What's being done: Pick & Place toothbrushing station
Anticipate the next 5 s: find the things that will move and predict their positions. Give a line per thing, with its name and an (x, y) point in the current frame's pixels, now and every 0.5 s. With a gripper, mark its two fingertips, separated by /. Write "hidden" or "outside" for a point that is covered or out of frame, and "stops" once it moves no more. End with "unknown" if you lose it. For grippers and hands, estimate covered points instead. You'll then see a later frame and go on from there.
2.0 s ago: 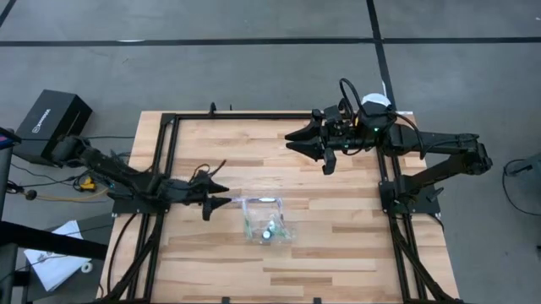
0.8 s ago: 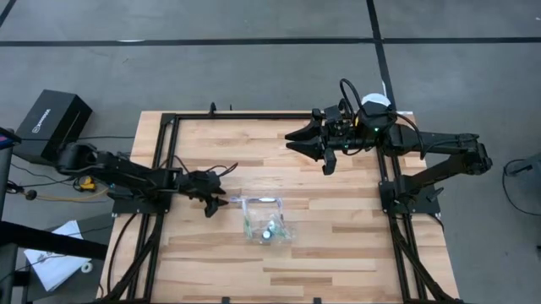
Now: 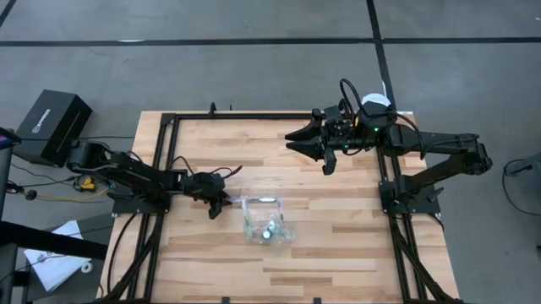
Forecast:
wrapped purple toothbrush: (254, 199) (256, 197) (253, 188) (247, 172) (237, 134) (255, 113) (288, 108) (290, 106) (290, 103) stops
robot's left gripper: (231, 198)/(232, 203) (232, 201)/(232, 201) (232, 197)/(232, 197) (224, 189)/(224, 189) (215, 147)/(215, 147) (235, 134)/(235, 134) (269, 124)/(269, 124) (276, 121)/(276, 121) (272, 113)/(272, 113) stops
robot's right gripper: (286, 145)/(285, 138) (286, 145)/(285, 138) (286, 145)/(285, 138) (286, 145)/(285, 138) (286, 145)/(285, 138) (288, 126)/(289, 118) (302, 116)/(306, 107) (295, 121)/(300, 107) (288, 106)/(292, 93) (288, 108)/(292, 94) (280, 116)/(282, 103)

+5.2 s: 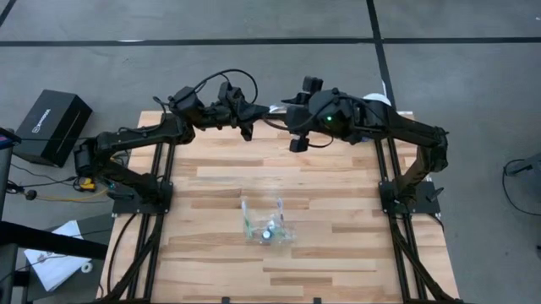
wrapped purple toothbrush: (290, 103) (288, 106) (286, 101) (283, 114) (269, 131) (257, 132) (245, 133) (238, 136) (235, 133) stops
robot's left gripper: (269, 110)/(269, 110) (269, 108)/(269, 108) (260, 96)/(258, 95) (242, 95)/(239, 99) (239, 102)/(238, 107) (229, 103)/(223, 115) (231, 107)/(222, 119) (237, 107)/(229, 120) (241, 106)/(232, 120) (239, 102)/(232, 113) (237, 106)/(233, 111)
robot's right gripper: (280, 112)/(282, 101) (281, 104)/(281, 103) (284, 99)/(284, 99) (284, 99)/(284, 99) (267, 129)/(267, 129) (236, 138)/(236, 138) (236, 130)/(236, 129) (234, 128)/(234, 128) (230, 123)/(230, 123) stops

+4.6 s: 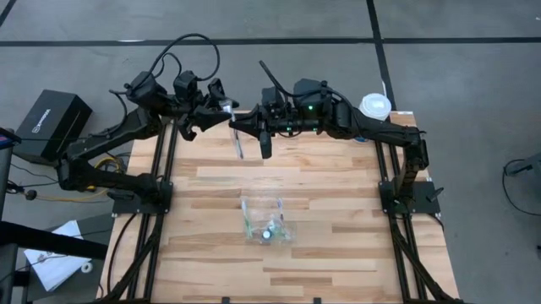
wrapped purple toothbrush: (234, 130) (234, 129) (234, 129) (238, 128) (237, 134) (243, 164) (247, 195) (248, 214) (252, 222) (257, 228) (260, 232)
robot's left gripper: (239, 103)/(232, 113) (236, 106)/(234, 111) (236, 107)/(235, 109) (236, 105)/(235, 106) (231, 110)/(230, 111) (248, 149)/(247, 151) (254, 180)/(253, 182) (250, 198)/(250, 201) (257, 214)/(257, 216) (263, 223)/(263, 225) (265, 227)/(265, 229)
robot's right gripper: (230, 124)/(230, 124) (230, 125)/(230, 125) (230, 125)/(230, 125) (234, 125)/(236, 114) (270, 94)/(274, 77) (314, 67)/(321, 54) (305, 83)/(312, 70) (304, 109)/(309, 93) (303, 118)/(307, 102) (298, 123)/(301, 107) (298, 124)/(301, 108)

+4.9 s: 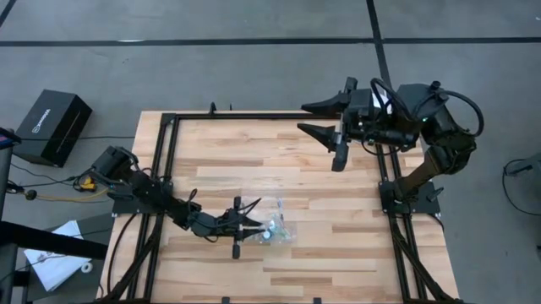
robot's left gripper: (265, 227)/(265, 229) (260, 223)/(260, 226) (259, 224)/(259, 231) (257, 216)/(256, 231) (235, 187)/(232, 201) (161, 128)/(155, 136) (150, 142)/(144, 154) (148, 142)/(142, 153) (145, 142)/(138, 153) (142, 146)/(134, 157) (151, 157)/(143, 169)
robot's right gripper: (298, 124)/(301, 108) (298, 124)/(301, 108) (298, 123)/(301, 107) (298, 123)/(302, 107) (301, 126)/(305, 109) (363, 135)/(363, 119) (393, 146)/(391, 130) (391, 167)/(387, 155) (414, 231)/(409, 214) (418, 201)/(411, 179) (383, 161)/(378, 144)

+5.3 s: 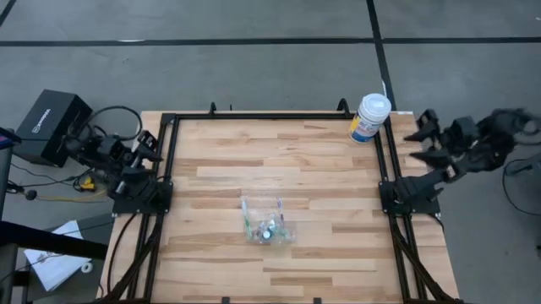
robot's left gripper: (162, 160)/(156, 172) (179, 161)/(176, 171) (200, 195)/(194, 204) (202, 202)/(196, 211) (203, 203)/(197, 212) (206, 206)/(200, 215) (208, 208)/(202, 217) (199, 200)/(192, 209) (199, 200)/(192, 209) (199, 201)/(192, 210) (204, 205)/(198, 214)
robot's right gripper: (407, 153)/(401, 139) (400, 160)/(395, 148) (375, 173)/(371, 162) (351, 188)/(349, 178) (343, 195)/(340, 185) (344, 202)/(340, 191) stops

